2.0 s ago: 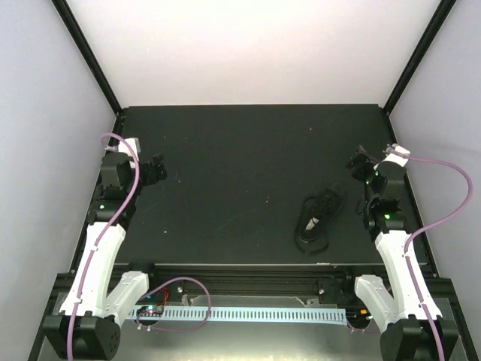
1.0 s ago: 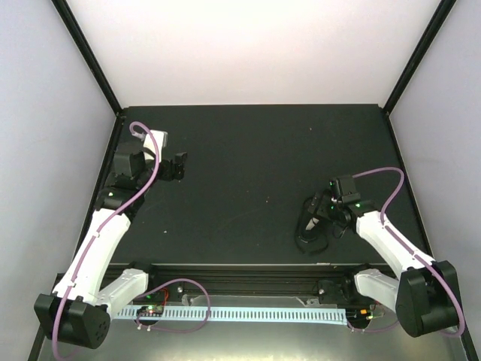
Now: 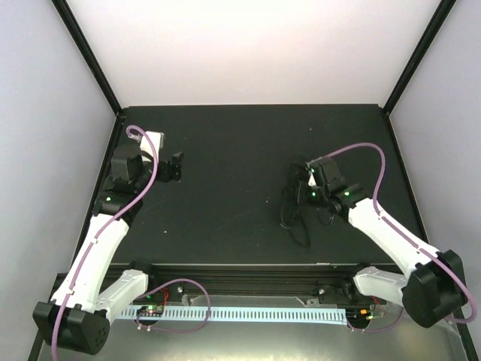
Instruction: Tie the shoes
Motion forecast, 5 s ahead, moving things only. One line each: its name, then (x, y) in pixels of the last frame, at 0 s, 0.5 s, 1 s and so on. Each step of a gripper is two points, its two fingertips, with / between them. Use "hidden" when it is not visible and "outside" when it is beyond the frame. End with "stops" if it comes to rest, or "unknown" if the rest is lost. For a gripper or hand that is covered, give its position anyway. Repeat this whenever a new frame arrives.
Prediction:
black shoe: (294, 193) (269, 191) (263, 211) (262, 215) stops
black shoelace: (295, 211) (263, 191) (259, 205) (261, 208) (262, 208) (263, 208) (259, 209) (255, 207) (255, 205) (261, 203) (270, 194)
left gripper: (182, 153)/(177, 155) (181, 153)/(176, 155) (211, 172)/(207, 171) (241, 209)/(241, 201) (246, 212)/(246, 204) (247, 211)/(247, 205) (238, 213)/(238, 210) (229, 203)/(229, 201) (219, 195)/(219, 192) (209, 181)/(209, 178) (232, 165)/(231, 162)
right gripper: (296, 197)/(299, 190) (273, 197)/(275, 191) (268, 210)/(269, 202) (276, 205)/(276, 196) (284, 218)/(285, 211) (280, 216)/(280, 211) (276, 216)/(276, 212) (277, 217)/(277, 213) (288, 210)/(288, 207) (315, 199)/(315, 196) (318, 176)/(319, 174)

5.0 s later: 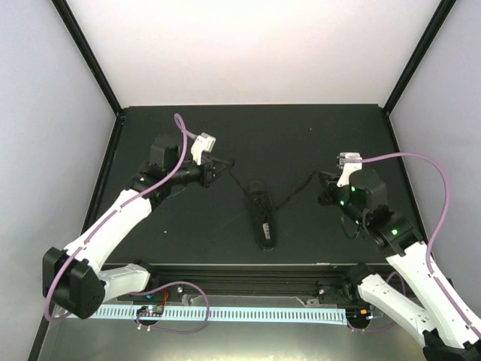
black shoelace: (271, 193) (276, 203) (276, 201) (277, 201) (277, 202) (281, 202) (283, 204) (283, 205) (283, 206) stops
left gripper: (234, 164)/(233, 161) (266, 185)/(266, 182) (279, 191)/(280, 188) (274, 200)/(277, 197) (276, 211)/(280, 207) (279, 215)/(284, 213) (281, 220)/(286, 218) (281, 225)/(287, 223) (274, 228)/(278, 223) (267, 230)/(269, 223) (256, 226)/(258, 220)
right gripper: (319, 174)/(319, 172) (304, 198)/(305, 195) (293, 191)/(293, 188) (292, 186)/(293, 183) (294, 186)/(295, 183) (310, 192)/(312, 188) (316, 196)/(318, 192) (318, 199)/(321, 194) (316, 202)/(318, 197) (313, 205)/(315, 199) (310, 211)/(312, 205)

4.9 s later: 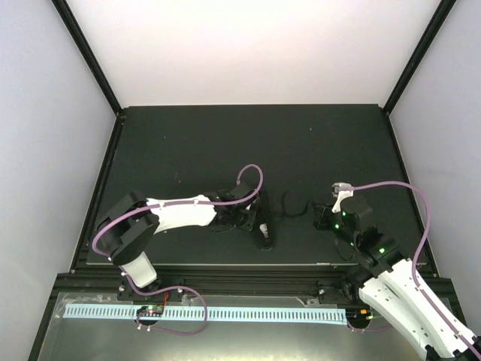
black shoelace: (282, 208) (276, 214) (276, 216) (276, 216) (276, 217) (276, 213) (272, 193) (271, 187) stops
left gripper: (257, 226)/(259, 220) (250, 220)/(251, 214) (274, 221)/(279, 218) (279, 226)/(284, 224) (277, 227)/(283, 224) (270, 218)/(274, 216) (268, 201)/(269, 199) (267, 194)/(268, 191) (270, 192)/(270, 189) (273, 196)/(273, 193) (276, 201)/(276, 198)
right gripper: (311, 208)/(313, 202) (301, 230)/(304, 223) (302, 237)/(304, 230) (302, 239)/(304, 233) (302, 238)/(304, 231) (301, 218)/(303, 215) (290, 170)/(291, 167) (286, 155)/(287, 153) (283, 153)/(284, 151) stops

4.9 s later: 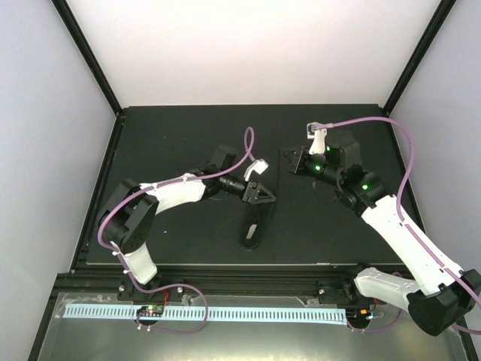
black shoelace: (272, 187) (272, 187) (272, 187) (267, 192) (263, 198) stops
left gripper: (276, 201)/(276, 198) (277, 203)/(277, 200) (276, 201)/(276, 198) (268, 196)/(269, 193) (264, 196)/(265, 192) (263, 194)/(264, 191) (263, 193)/(264, 190) (263, 192)/(264, 190) (263, 192)/(264, 190) (261, 190)/(262, 188) (257, 189)/(259, 185)
right gripper: (282, 153)/(283, 151) (282, 153)/(283, 151) (281, 153)/(282, 151) (272, 169)/(272, 166) (264, 197)/(265, 192) (254, 199)/(256, 196) (253, 201)/(254, 198) (253, 202)/(254, 199) (253, 202)/(254, 199) (255, 201)/(256, 198) (256, 205)/(256, 202)

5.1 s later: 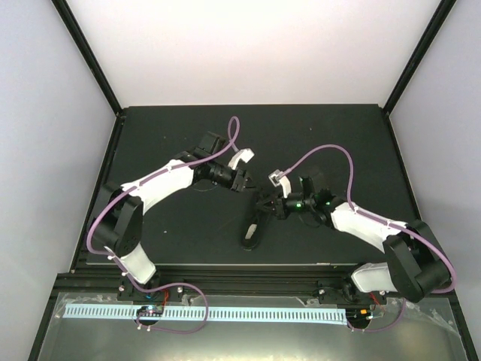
black shoelace: (259, 199) (257, 204) (259, 207) (259, 207) (260, 207) (263, 208) (266, 210) stops
left gripper: (256, 189)/(258, 184) (241, 205)/(244, 198) (256, 227)/(257, 222) (257, 230)/(259, 225) (256, 234)/(259, 229) (252, 230)/(255, 225) (243, 204)/(244, 199) (239, 201)/(240, 197) (240, 194)/(240, 190) (241, 194)/(241, 190) (240, 199)/(240, 194)
right gripper: (256, 206)/(256, 203) (257, 215)/(257, 212) (257, 216)/(257, 213) (257, 215)/(257, 212) (264, 212)/(264, 208) (273, 211)/(274, 206) (278, 215)/(279, 210) (284, 217)/(284, 212) (257, 203)/(257, 199) (242, 202)/(243, 198) (247, 195)/(247, 192)

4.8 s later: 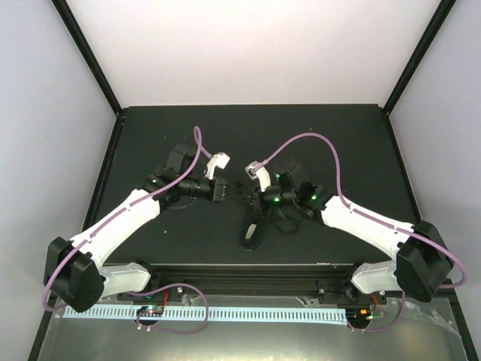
black shoelace: (267, 210) (272, 209) (274, 207) (275, 205) (274, 212) (274, 212) (272, 201) (271, 191) stops
left gripper: (240, 193)/(240, 188) (240, 207)/(240, 201) (251, 205)/(251, 200) (263, 200)/(263, 196) (261, 202)/(261, 198) (260, 201)/(260, 197) (262, 204)/(263, 201) (265, 207)/(265, 204) (267, 203)/(268, 200) stops
right gripper: (240, 199)/(240, 196) (255, 191)/(255, 187) (262, 179)/(263, 175) (265, 169)/(265, 166) (280, 203)/(281, 196) (289, 220)/(290, 214) (285, 198)/(285, 194) (280, 176)/(281, 173) (277, 171)/(278, 168) (275, 167)/(275, 164) (273, 168)/(274, 165)

